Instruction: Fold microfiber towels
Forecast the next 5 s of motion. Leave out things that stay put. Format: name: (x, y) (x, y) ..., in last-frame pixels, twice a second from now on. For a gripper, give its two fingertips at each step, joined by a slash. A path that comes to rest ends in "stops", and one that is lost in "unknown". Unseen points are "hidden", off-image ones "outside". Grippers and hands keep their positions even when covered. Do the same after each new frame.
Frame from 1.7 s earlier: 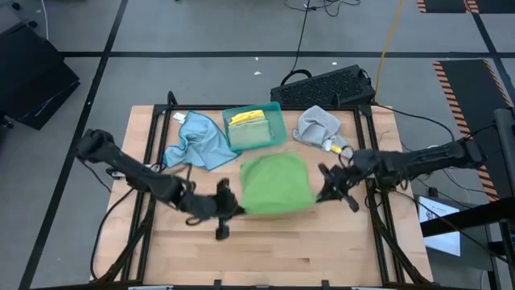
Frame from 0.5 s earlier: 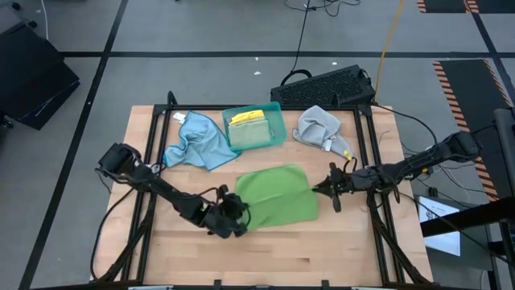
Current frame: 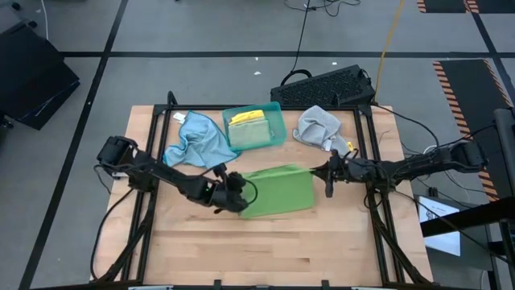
robot's left gripper: (244, 181)/(245, 182) (246, 208)/(246, 208) (242, 186)/(243, 186) (238, 180)/(238, 181) (241, 179)/(242, 179) (243, 178)/(243, 178) (242, 176)/(242, 176) (241, 173)/(242, 175) (241, 172)/(246, 179) (260, 191)/(262, 197) (260, 204)/(261, 208)
robot's right gripper: (310, 171)/(310, 171) (309, 196)/(309, 196) (304, 173)/(304, 173) (303, 180)/(303, 180) (303, 172)/(303, 172) (304, 176)/(304, 176) (304, 169)/(304, 169) (301, 169)/(302, 166) (303, 172)/(304, 166) (301, 192)/(300, 185) (295, 198)/(294, 196)

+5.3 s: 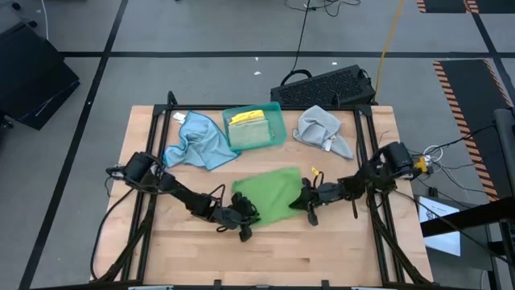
green microfiber towel: (269, 197) (274, 207) (278, 216) stops
robot's left gripper: (257, 217)/(258, 221) (254, 230)/(255, 234) (233, 201)/(236, 205) (230, 207)/(236, 215) (233, 207)/(237, 214) (234, 205)/(238, 213) (239, 206)/(241, 211) (239, 209)/(239, 210) (233, 205)/(233, 205) (237, 196)/(238, 199) (232, 189)/(235, 194)
robot's right gripper: (291, 208)/(291, 207) (297, 231)/(297, 231) (302, 222)/(301, 220) (302, 224)/(299, 214) (289, 226)/(286, 217) (266, 242)/(263, 233) (260, 243)/(258, 235) stops

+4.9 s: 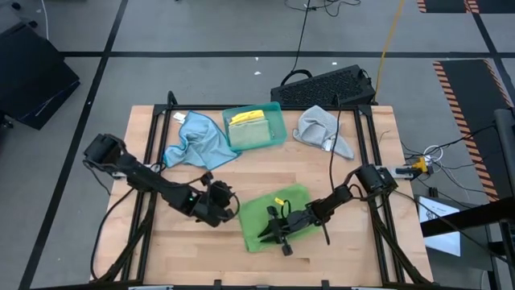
robot's left gripper: (232, 188)/(235, 193) (238, 207)/(240, 213) (244, 211)/(247, 216) (259, 208)/(260, 215) (252, 220)/(254, 226) (253, 221)/(254, 228) (266, 227)/(267, 234) (258, 228)/(260, 235) (259, 219)/(260, 226) (266, 227)/(267, 234) (262, 234)/(264, 241)
robot's right gripper: (260, 241)/(259, 237) (267, 237)/(263, 229) (285, 226)/(283, 219) (278, 220)/(277, 215) (277, 221)/(277, 221) (276, 223)/(276, 223) (289, 235)/(289, 235) (290, 237)/(290, 237) (290, 236)/(290, 236) (289, 229)/(289, 229) (290, 228)/(290, 228)

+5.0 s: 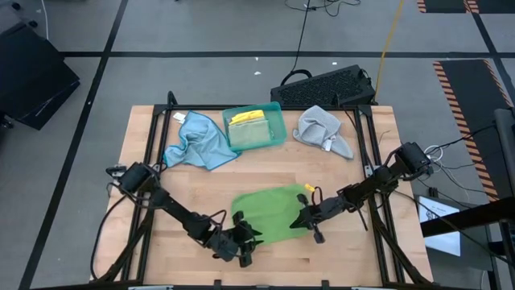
robot's left gripper: (262, 234)/(264, 241) (261, 234)/(262, 238) (263, 234)/(263, 235) (253, 224)/(253, 224) (249, 215)/(250, 217) (255, 215)/(256, 216) (260, 217)/(261, 219) (263, 223)/(263, 225) (267, 241)/(267, 242) (252, 231)/(253, 232) (249, 221)/(250, 223)
robot's right gripper: (290, 228)/(290, 228) (289, 225)/(289, 225) (290, 226)/(290, 226) (289, 231)/(289, 230) (293, 225)/(293, 225) (294, 221)/(294, 221) (295, 220)/(295, 220) (293, 217)/(293, 217) (293, 216)/(293, 216) (293, 217)/(293, 217) (295, 227)/(295, 227)

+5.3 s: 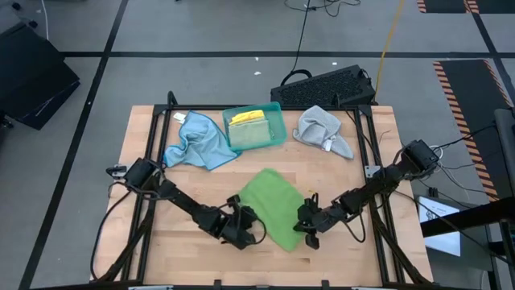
green microfiber towel: (275, 209) (276, 208) (277, 208) (283, 205) stops
robot's left gripper: (252, 212)/(253, 213) (258, 218)/(259, 220) (272, 228)/(272, 230) (263, 210)/(263, 211) (268, 214)/(268, 216) (273, 240)/(273, 243) (274, 236)/(273, 248) (278, 239)/(274, 250) (280, 240)/(275, 250) (282, 234)/(282, 235) (288, 227)/(288, 227)
robot's right gripper: (293, 230)/(293, 230) (301, 226)/(301, 226) (312, 217)/(312, 217) (311, 229)/(311, 229) (312, 227)/(312, 227) (315, 224)/(315, 224) (315, 224)/(315, 224) (315, 225)/(315, 224) (315, 225)/(314, 224) (320, 233)/(317, 225) (315, 238)/(311, 225)

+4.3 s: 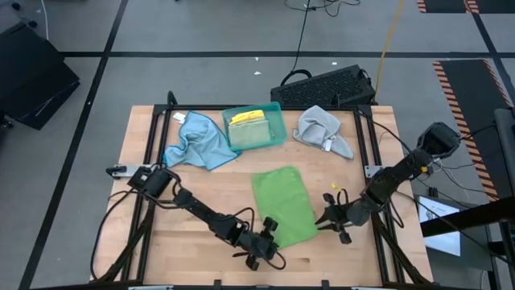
green microfiber towel: (284, 206) (284, 204) (283, 202) (283, 202) (284, 206) (288, 222) (286, 225) (287, 223) (287, 220) stops
robot's left gripper: (279, 243)/(278, 246) (286, 231)/(286, 232) (289, 222)/(289, 223) (290, 219)/(290, 220) (286, 223)/(286, 223) (277, 249)/(277, 249) (273, 234)/(273, 234) (273, 211)/(273, 211) (271, 200)/(272, 200) (272, 199)/(273, 201) (276, 193)/(280, 198)
robot's right gripper: (317, 230)/(316, 225) (320, 238)/(316, 226) (310, 241)/(307, 227) (307, 233)/(306, 221) (307, 229)/(307, 229) (306, 256)/(306, 256) (298, 249)/(298, 248) (298, 229)/(298, 228) (298, 220)/(298, 219) (300, 216)/(301, 210) (305, 211)/(307, 199)

